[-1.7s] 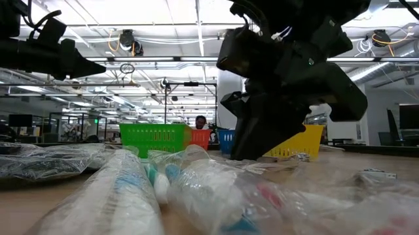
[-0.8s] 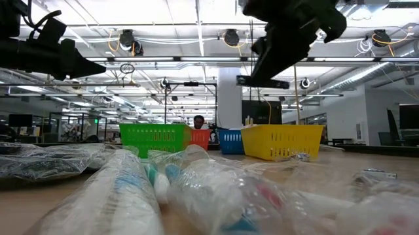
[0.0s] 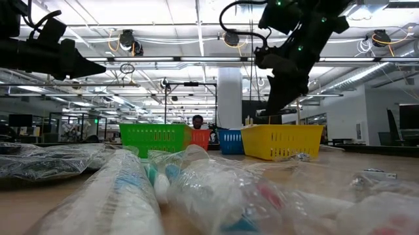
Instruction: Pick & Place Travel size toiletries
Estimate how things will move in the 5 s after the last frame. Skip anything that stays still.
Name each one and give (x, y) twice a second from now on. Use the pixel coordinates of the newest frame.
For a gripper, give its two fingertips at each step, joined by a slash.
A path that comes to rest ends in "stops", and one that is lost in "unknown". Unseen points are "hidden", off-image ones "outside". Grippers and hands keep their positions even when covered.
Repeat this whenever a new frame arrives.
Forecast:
silver nail clipper: (293, 157) (293, 157) (293, 157) (293, 157) (293, 157) (293, 157) (298, 158) (322, 159) (346, 161) (342, 161) (337, 154)
robot's right gripper: (269, 112)/(269, 112) (270, 115)/(273, 116) (266, 112)/(271, 114) (268, 111)/(271, 115) (264, 107)/(267, 112) (288, 55)/(270, 67) (285, 139)/(272, 137) (355, 153)/(335, 152) (354, 135)/(340, 134) (356, 164)/(345, 161) (356, 165)/(351, 164)

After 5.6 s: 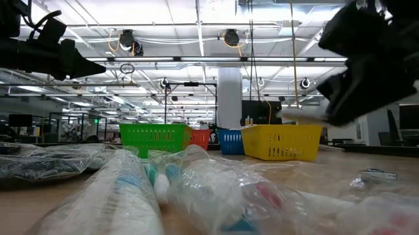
silver nail clipper: (308, 117) (278, 104) (271, 110) hidden hidden hidden hidden hidden hidden hidden hidden
silver nail clipper: (376, 176) (376, 176) (376, 176) (376, 176) (376, 176) (376, 176) (376, 176) (363, 139) (349, 103) (329, 43) (294, 58)
robot's right gripper: (329, 118)/(325, 119) (281, 92)/(281, 93) (281, 114)/(284, 116) (273, 104)/(278, 109) (282, 27)/(271, 45) (386, 39)/(320, 65) outside/(344, 186) (391, 208)/(364, 200) (372, 171)/(355, 168) (349, 10)/(336, 16) (269, 62)/(268, 63)

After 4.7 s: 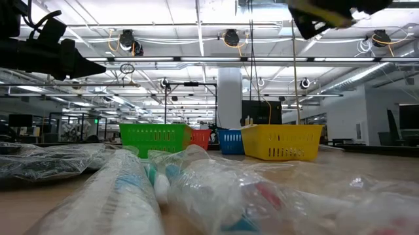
silver nail clipper: (319, 13) (278, 87) (285, 117) hidden hidden hidden hidden hidden hidden hidden hidden
robot's right gripper: (314, 8)/(306, 13) (270, 87)/(270, 87) (283, 116)/(286, 115) (264, 94)/(266, 100) (268, 15)/(259, 32) outside outside outside outside/(270, 1) (304, 16)/(298, 23) (325, 27)/(320, 33)

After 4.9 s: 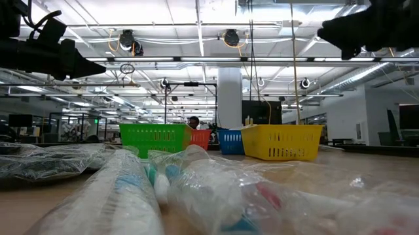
robot's left gripper: (108, 70)/(108, 70) (108, 70)/(108, 70) (108, 70)/(108, 70) (108, 70)/(108, 70) (108, 68)/(108, 68) (110, 68)/(110, 68) (111, 74)/(111, 74) (108, 21)/(105, 16) (135, 19)/outside (138, 110)/(136, 87) (126, 143)/(132, 135)
robot's right gripper: (323, 22)/(318, 28) (317, 39)/(316, 43) (320, 61)/(315, 66) (318, 73)/(314, 78) stops

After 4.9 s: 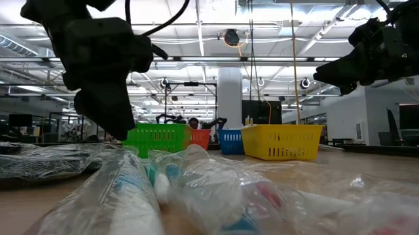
black comb in clear wrapper: (88, 157) (89, 158) (90, 158) (94, 154) (121, 122) (170, 70) (184, 78) (181, 92) hidden hidden hidden
black comb in clear wrapper: (38, 166) (37, 167) (35, 167) (34, 165) (33, 168) (29, 174) stops
black comb in clear wrapper: (13, 151) (13, 151) (13, 151) (12, 152) (9, 157) (8, 161) stops
robot's left gripper: (130, 140)/(135, 130) (124, 147)/(131, 141) (125, 169)/(130, 167) (129, 166)/(129, 166) (156, 114)/(157, 114) (193, 42)/(193, 42) (183, 66)/(183, 66) (188, 97)/(188, 97) (189, 99)/(193, 97) (189, 93)/(203, 89) (166, 60)/(166, 41)

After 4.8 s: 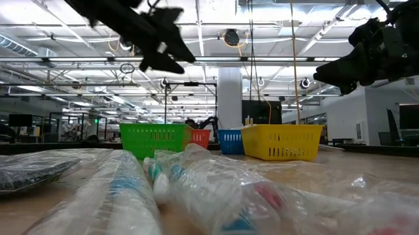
black comb in clear wrapper: (29, 174) (29, 174) (29, 174) (29, 174) (29, 174) (29, 174) (29, 174) (36, 172) (42, 169) stops
black comb in clear wrapper: (8, 161) (8, 161) (8, 161) (8, 161) (8, 161) (8, 161) (8, 161) (11, 161) (14, 158) (21, 149) (27, 142)
robot's left gripper: (188, 72)/(198, 63) (99, 75)/(93, 52) outside outside outside outside outside outside outside outside (7, 125)/(7, 125)

